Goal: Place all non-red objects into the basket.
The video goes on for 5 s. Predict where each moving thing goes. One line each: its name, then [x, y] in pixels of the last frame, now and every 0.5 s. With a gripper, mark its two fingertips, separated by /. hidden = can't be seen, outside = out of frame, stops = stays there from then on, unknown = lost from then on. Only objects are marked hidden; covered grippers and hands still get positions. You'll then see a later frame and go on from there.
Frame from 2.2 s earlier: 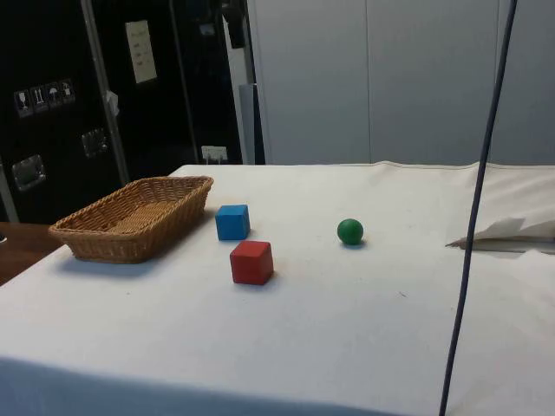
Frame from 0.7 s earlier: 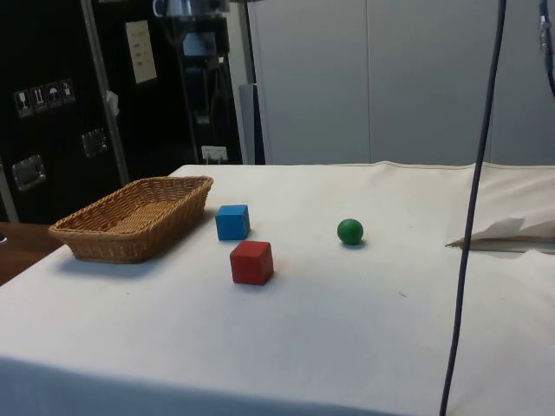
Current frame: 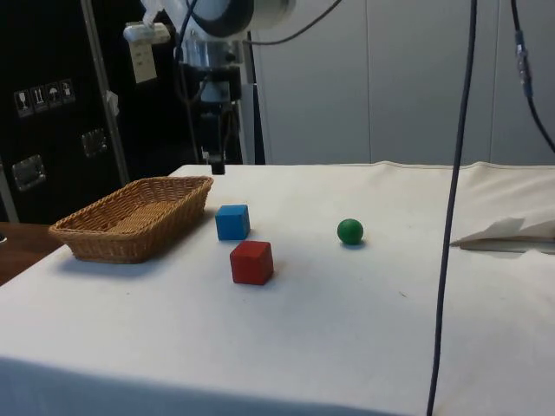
blue cube: [232, 223] [232, 223] [232, 223] [232, 223] [232, 223] [232, 223] [232, 223] [232, 223] [220, 205] [201, 185] [176, 183]
black robot gripper: [219, 172]/[232, 158] [222, 194]/[235, 177] [225, 213]/[238, 194] [228, 228]/[241, 207] [228, 232]/[241, 211] [229, 232]/[240, 213] [229, 232]/[238, 215] [230, 231]/[237, 217] [217, 213]/[225, 199] [198, 193]/[206, 180] [173, 191]/[182, 178]

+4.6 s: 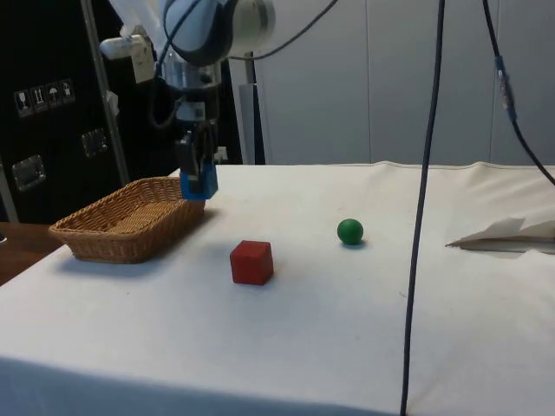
blue cube: [199, 182] [173, 183] [147, 184] [134, 191] [135, 203] [138, 217] stops
black robot gripper: [195, 191]/[204, 178] [169, 191]/[179, 178] [143, 192]/[153, 179] [129, 200]/[141, 186] [130, 212]/[142, 198] [127, 215]/[149, 195] [122, 201]/[147, 181] [119, 174]/[146, 159] [127, 145]/[155, 136] [144, 122]/[173, 116] [170, 123]/[196, 115]

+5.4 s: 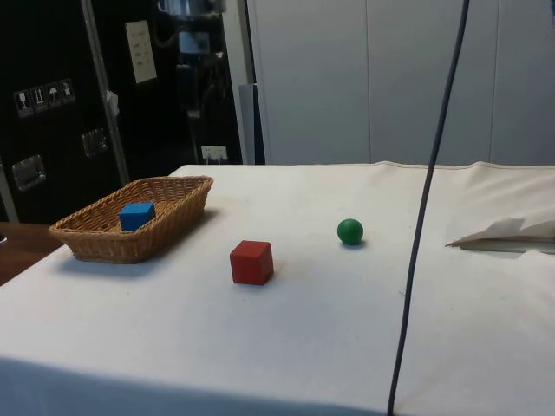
green ball: [350, 231] [350, 231] [350, 231] [350, 231] [350, 231] [350, 231] [350, 231] [350, 232] [350, 232] [341, 220] [314, 197]
black robot gripper: [196, 127]/[219, 115] [233, 150]/[251, 134] [269, 166]/[283, 149] [306, 188]/[317, 170] [337, 210]/[346, 189] [343, 223]/[352, 201] [343, 234]/[353, 212] [343, 243]/[353, 221] [347, 244]/[353, 225] [339, 232]/[345, 215] [312, 208]/[319, 192]

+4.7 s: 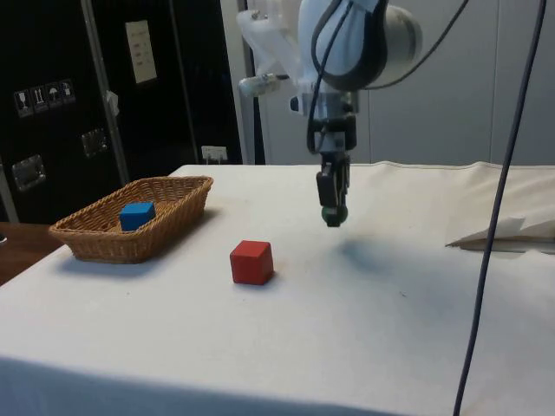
green ball: [335, 212] [301, 186] [267, 165] [235, 149] [205, 140] [177, 141] [159, 150] [147, 161] [145, 173] [159, 187] [168, 198]
black robot gripper: [333, 224]/[339, 207] [298, 198]/[305, 181] [265, 176]/[272, 161] [232, 159]/[241, 145] [199, 149]/[210, 135] [170, 148]/[183, 136] [152, 157]/[165, 146] [140, 170]/[153, 158] [139, 182]/[151, 169] [150, 194]/[165, 179] [154, 196]/[174, 179]

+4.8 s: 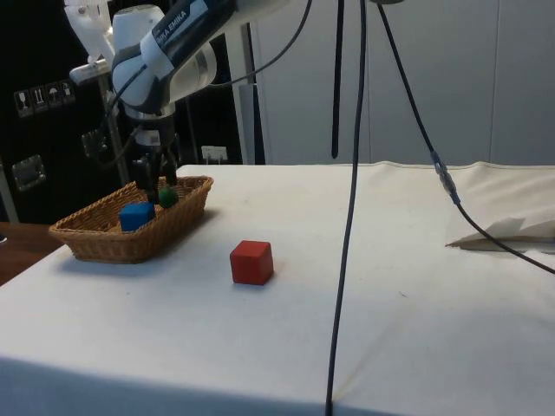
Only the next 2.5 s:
black robot gripper: [154, 202]/[173, 184] [154, 188]/[176, 172] [155, 173]/[179, 160] [159, 158]/[185, 147] [165, 142]/[193, 132] [170, 133]/[199, 124]

